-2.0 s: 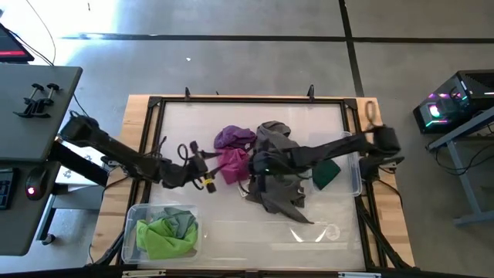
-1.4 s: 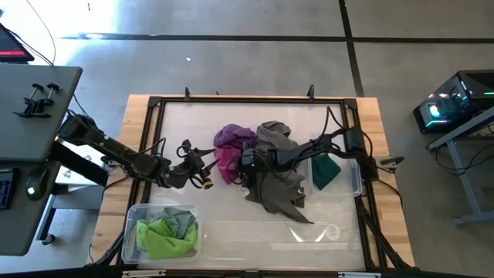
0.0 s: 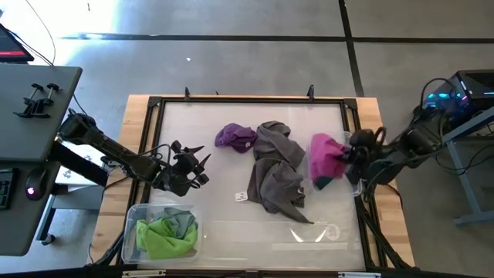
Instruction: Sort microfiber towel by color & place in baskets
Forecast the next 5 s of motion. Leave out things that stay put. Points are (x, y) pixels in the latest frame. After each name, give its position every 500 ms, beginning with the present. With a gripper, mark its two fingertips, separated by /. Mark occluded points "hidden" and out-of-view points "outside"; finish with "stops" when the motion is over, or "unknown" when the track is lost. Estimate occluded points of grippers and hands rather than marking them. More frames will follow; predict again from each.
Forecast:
pink towel: (327, 157) (327, 171) (328, 174) stops
large gray towel: (276, 188) (276, 188) (276, 188) (276, 188) (276, 188) (276, 188) (273, 190) (272, 186) (311, 136) (331, 117) (339, 120)
robot's left gripper: (205, 147)/(211, 154) (205, 147)/(211, 154) (216, 155)/(220, 163) (219, 152)/(223, 161) (222, 156)/(225, 165) stops
robot's right gripper: (335, 157)/(335, 156) (340, 169)/(341, 167) (330, 169)/(335, 164) (302, 170)/(305, 163) (266, 187)/(267, 176) (273, 193)/(275, 182) (268, 197)/(268, 196) (290, 168)/(291, 167) (325, 117)/(326, 115) (369, 65)/(371, 63) (371, 77)/(373, 75)

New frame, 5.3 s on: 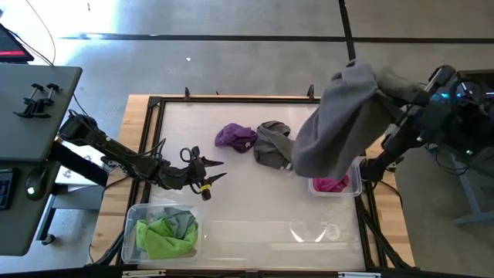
large gray towel: (344, 121) (343, 132) (349, 122) (353, 109) (352, 141) (340, 154) (333, 169) (330, 175) (330, 175) (331, 173) (333, 170)
robot's left gripper: (224, 163)/(226, 172) (258, 169)/(257, 175) (275, 174)/(274, 178) (272, 187)/(271, 190) (271, 189)/(270, 193) (270, 190)/(269, 194) (270, 190)/(269, 194) (270, 190)/(270, 193) (270, 190)/(270, 193) (254, 169)/(254, 172) (247, 171)/(247, 174)
robot's right gripper: (373, 88)/(375, 86) (373, 98)/(374, 96) (377, 92)/(377, 90) (383, 80)/(384, 78) (371, 112)/(371, 110) (351, 119)/(351, 117) (335, 142)/(336, 141) (332, 155)/(334, 151) (331, 149)/(335, 140) (325, 172)/(325, 171) (326, 168)/(327, 167)

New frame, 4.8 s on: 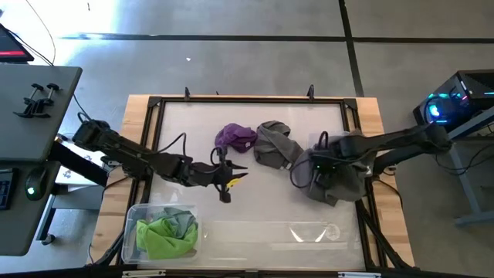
large gray towel: (333, 171) (333, 168) (333, 168) (333, 167) (333, 167) (333, 167) (333, 167) (333, 167) (333, 168) (333, 162) (333, 160)
robot's left gripper: (247, 168)/(248, 172) (246, 172)/(246, 176) (240, 172)/(240, 176) (237, 174)/(237, 177) (239, 174)/(239, 178) (239, 178)/(239, 181) stops
robot's right gripper: (326, 169)/(326, 168) (325, 165)/(327, 161) (319, 201)/(318, 195) (320, 207)/(320, 196) (327, 209)/(328, 204) (342, 223)/(345, 218) (331, 213)/(339, 207) (324, 202)/(327, 200) (316, 205)/(316, 205) (299, 176)/(299, 176) (317, 158)/(317, 158)

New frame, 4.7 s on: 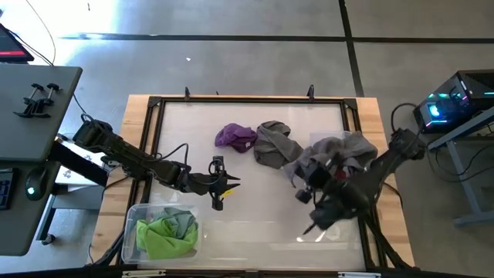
robot's right gripper: (301, 163)/(301, 162) (327, 158)/(327, 158) (336, 163)/(338, 161) (328, 166)/(332, 162) (327, 165)/(329, 163) (328, 169)/(335, 162) (317, 187)/(320, 180) (324, 166)/(327, 162) (328, 161)/(332, 158) (330, 160)/(335, 158) (344, 153)/(344, 153)

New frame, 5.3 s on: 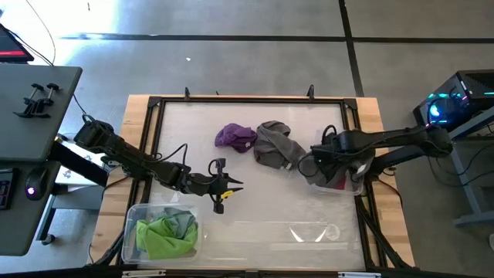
robot's right gripper: (338, 156)/(338, 156) (324, 152)/(324, 152) (312, 167)/(312, 167) (324, 171)/(324, 171) (331, 152)/(331, 152) (341, 147)/(341, 147) (330, 157)/(330, 157) (331, 138)/(331, 138) (344, 140)/(344, 140) (338, 151)/(338, 151) (338, 143)/(338, 143)

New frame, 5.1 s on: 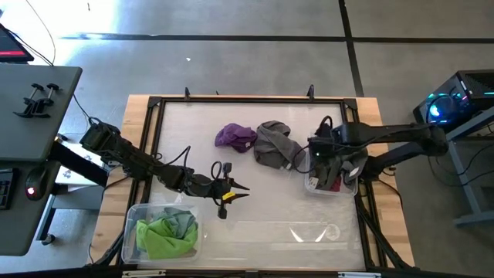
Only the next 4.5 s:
small gray towel: (277, 146) (277, 146) (277, 146) (277, 146) (278, 147) (277, 150) (276, 155) (310, 155) (334, 164) (339, 168)
robot's left gripper: (249, 191)/(249, 194) (249, 191)/(249, 194) (249, 191)/(249, 194) (248, 187)/(248, 190) (233, 165)/(233, 168) (243, 154)/(244, 157) (226, 148)/(227, 151) (225, 152)/(226, 155) (231, 156)/(232, 159) (233, 159)/(233, 162)
robot's right gripper: (329, 144)/(329, 144) (295, 172)/(295, 172) (295, 175)/(295, 175) (270, 154)/(272, 150) (268, 149)/(274, 138) (269, 158)/(272, 153) (270, 158)/(271, 157) (315, 153)/(316, 152) (328, 156)/(329, 156) (331, 167)/(333, 166)

